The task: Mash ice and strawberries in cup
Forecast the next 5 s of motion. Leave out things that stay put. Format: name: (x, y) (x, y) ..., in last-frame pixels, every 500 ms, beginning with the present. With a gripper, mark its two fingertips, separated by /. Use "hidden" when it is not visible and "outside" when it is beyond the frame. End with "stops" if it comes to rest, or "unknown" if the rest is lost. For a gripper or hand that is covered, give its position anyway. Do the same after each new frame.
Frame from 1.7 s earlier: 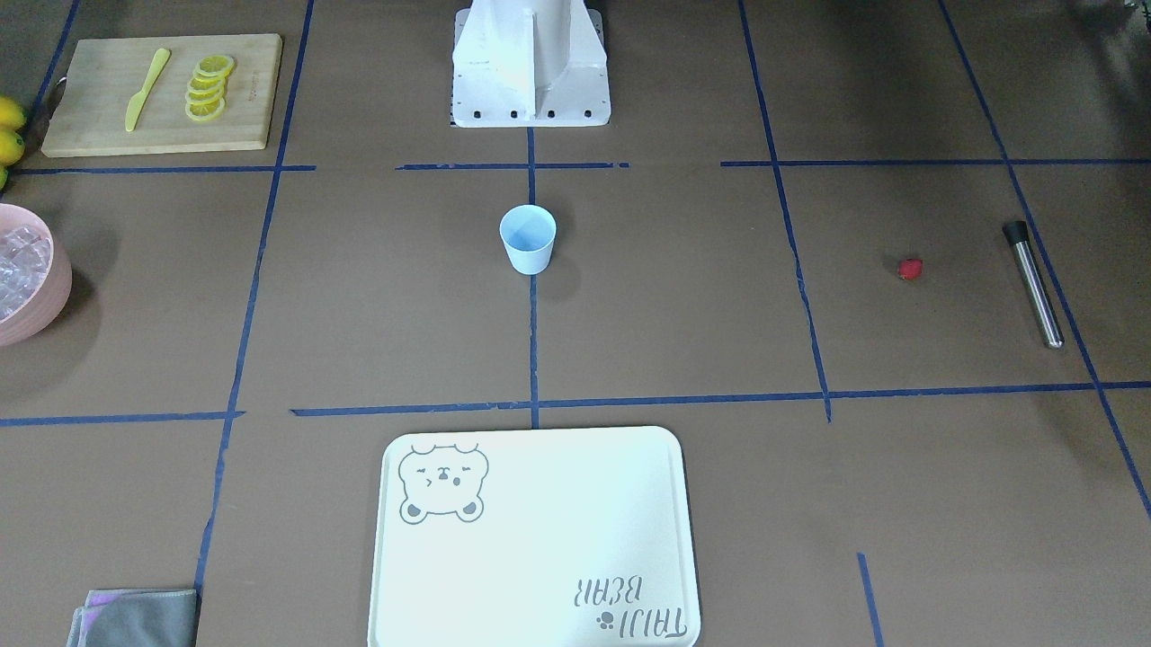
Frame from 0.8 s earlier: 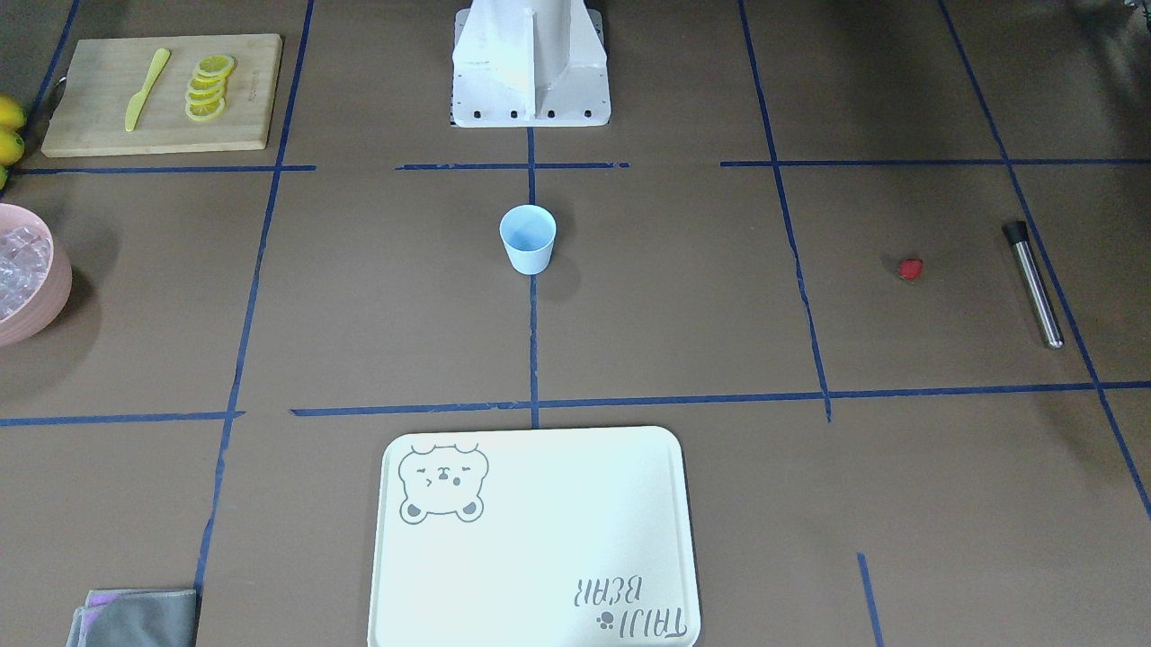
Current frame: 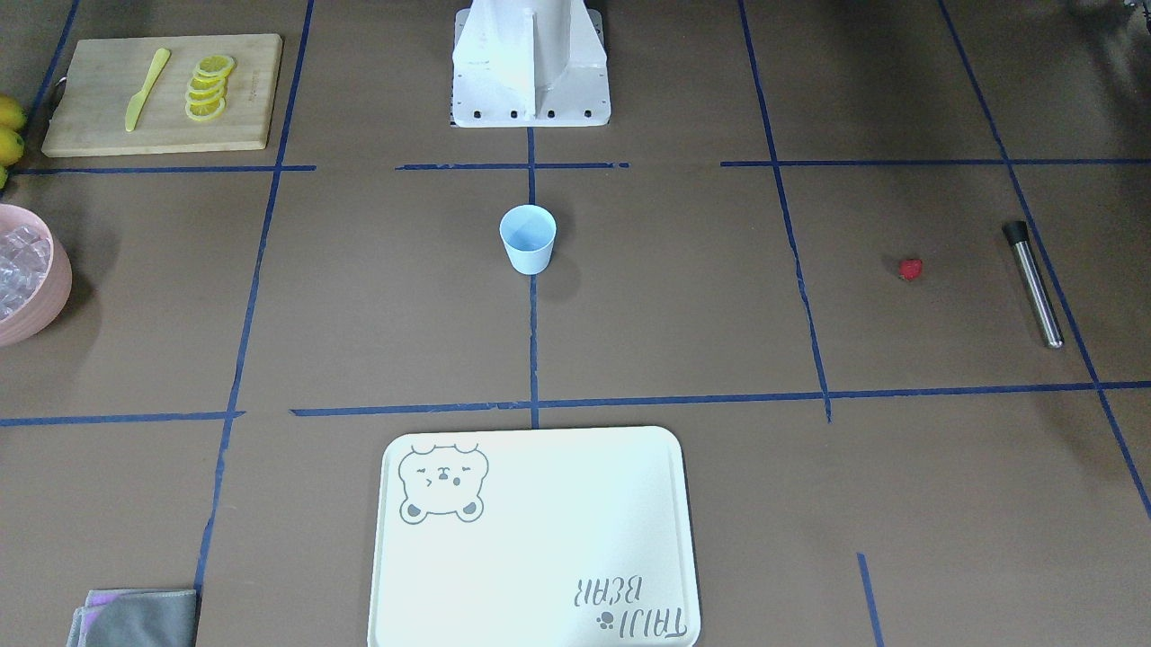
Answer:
robot's right gripper: outside outside outside (0, 278)/outside (7, 282)/outside (15, 285)/outside stops

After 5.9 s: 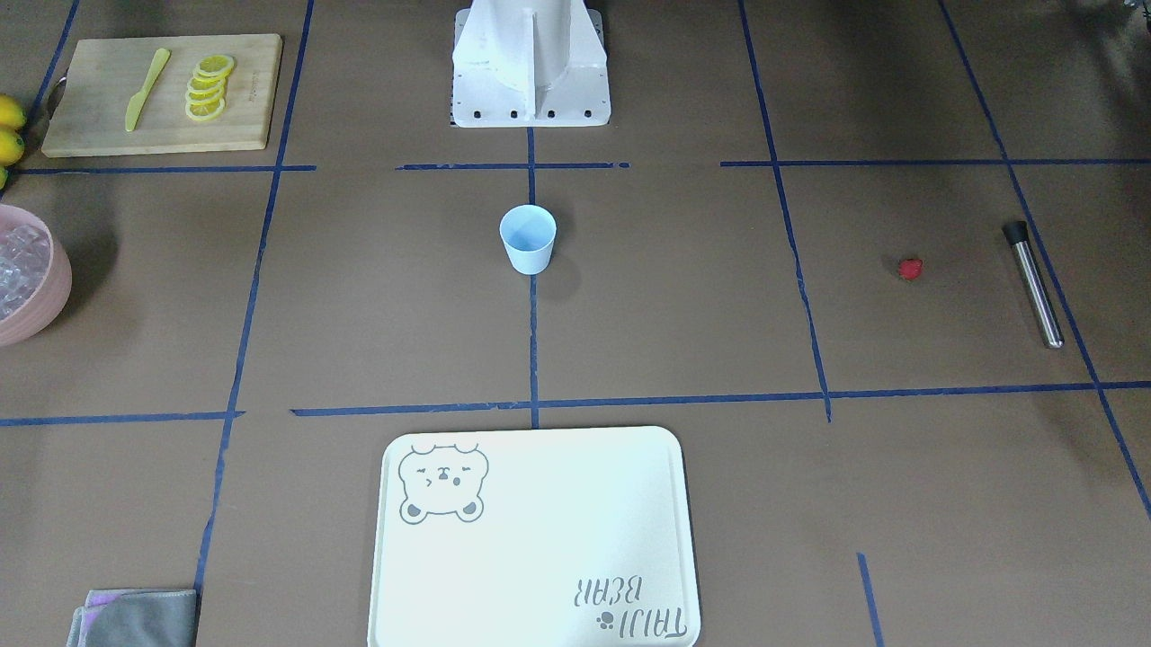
clear ice cube: hidden hidden hidden hidden hidden (414, 259) (455, 244) (498, 228) (523, 219) hidden hidden
robot's right gripper: (8, 291)/outside (6, 291)/outside outside (0, 304)/outside (199, 309)/(180, 313) (419, 264)/(401, 266) (509, 219)/(492, 221) (533, 219)/(516, 220) (540, 218)/(523, 220) (545, 217)/(525, 219) (554, 216)/(514, 219)

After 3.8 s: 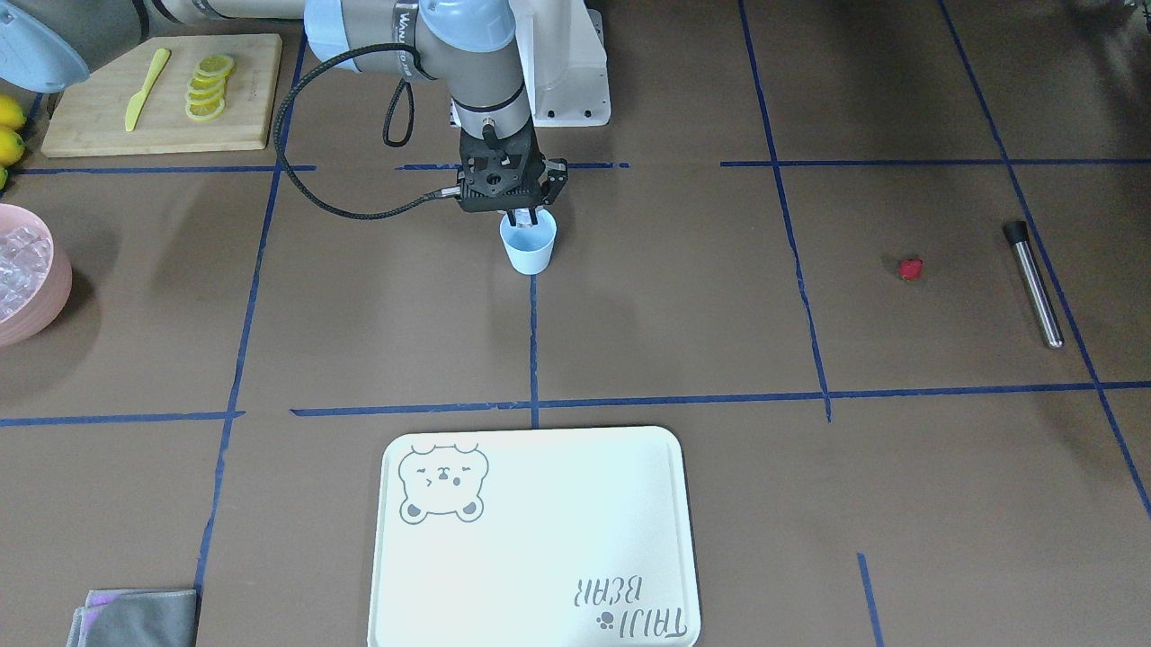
robot's right gripper: (537, 219)/(521, 220) (543, 217)/(526, 219) (552, 216)/(517, 219) (560, 214)/(502, 219) (494, 208)/(425, 213) (338, 218)/(262, 220) (142, 228)/(56, 238) (20, 215)/outside outside (16, 254)/outside (42, 253)/outside

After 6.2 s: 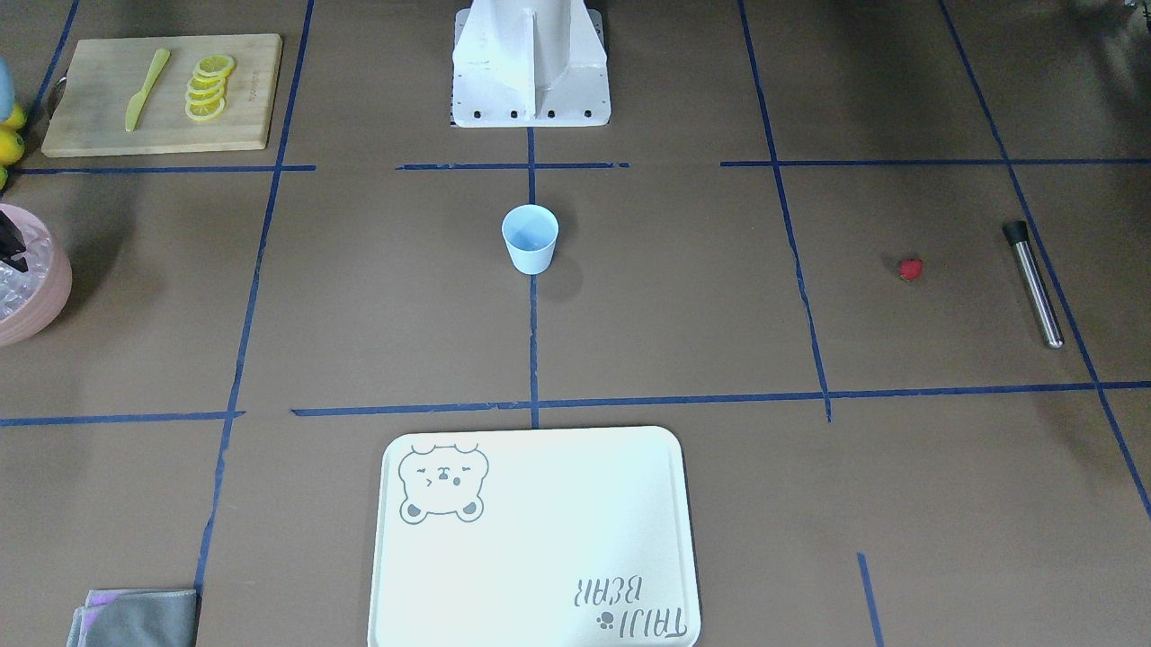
clear ice cube: (7, 279) (7, 279) (7, 279) (7, 279) (7, 279) (7, 279) (7, 279) (6, 279) (9, 259) (110, 243) (279, 234)
robot's right gripper: (43, 260)/outside (42, 260)/outside (42, 260)/outside (43, 260)/(2, 274) (43, 261)/(2, 274) (43, 261)/(2, 273) (40, 263)/(9, 273) (35, 264)/(15, 271) (38, 254)/(21, 260) (64, 230)/(46, 236) (258, 236)/(241, 241)

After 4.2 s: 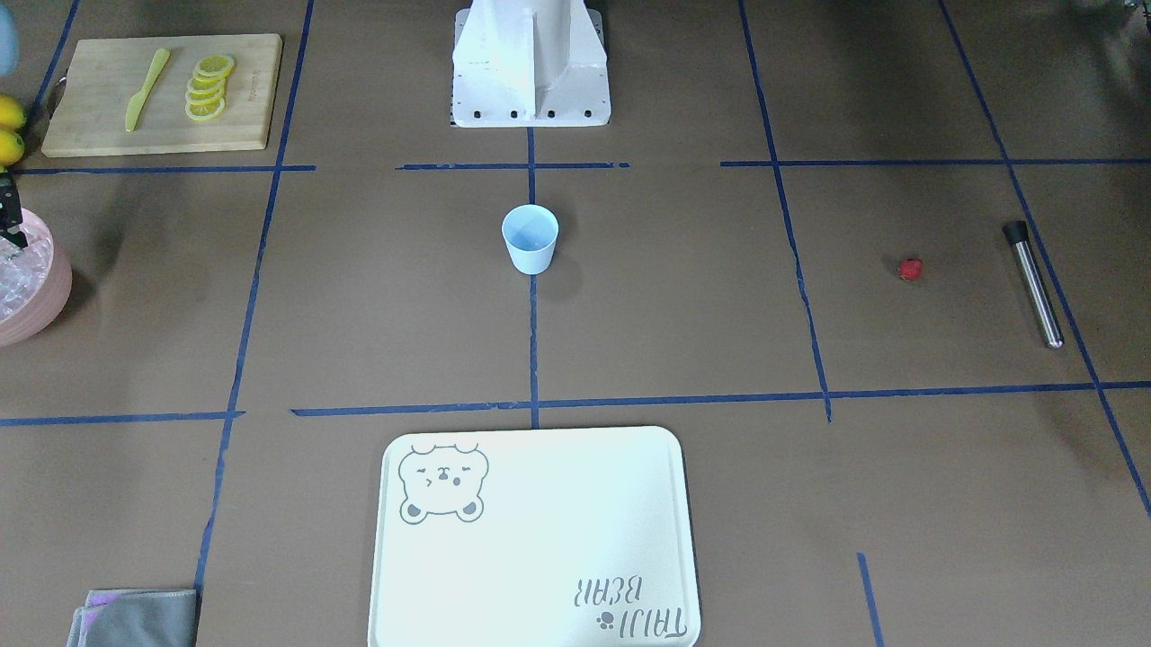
clear ice cube: (11, 248) (181, 239) (350, 230) (498, 223) (549, 221) hidden hidden hidden hidden hidden hidden
robot's right gripper: (42, 238)/(24, 244) (119, 236)/(101, 242) (362, 231)/(345, 234) (523, 214)/(506, 214) (564, 215)/(548, 214) (553, 220)/(538, 219) (546, 221)/(531, 220) (545, 220)/(531, 219) (553, 220)/(522, 217) (570, 212)/(507, 208) (550, 194)/(484, 191)

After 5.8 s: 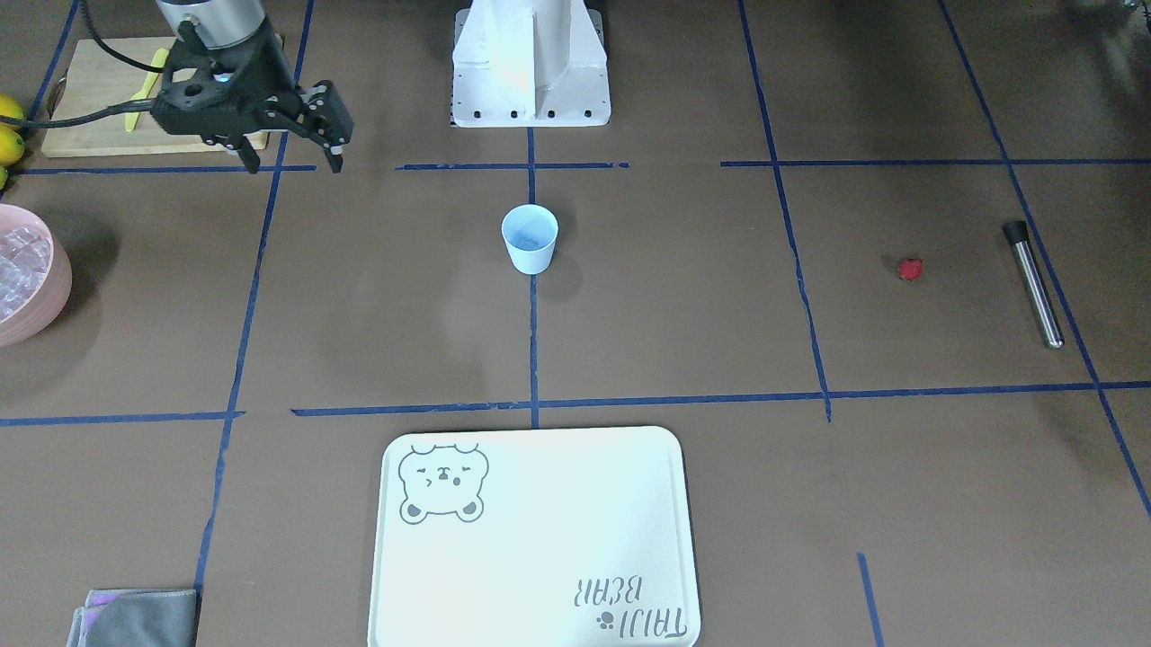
robot's right gripper: (346, 166)/(273, 167) (188, 188)/(115, 188) (61, 210)/outside (24, 233)/outside (13, 246)/outside (10, 250)/outside (12, 253)/outside (14, 258)/outside stops

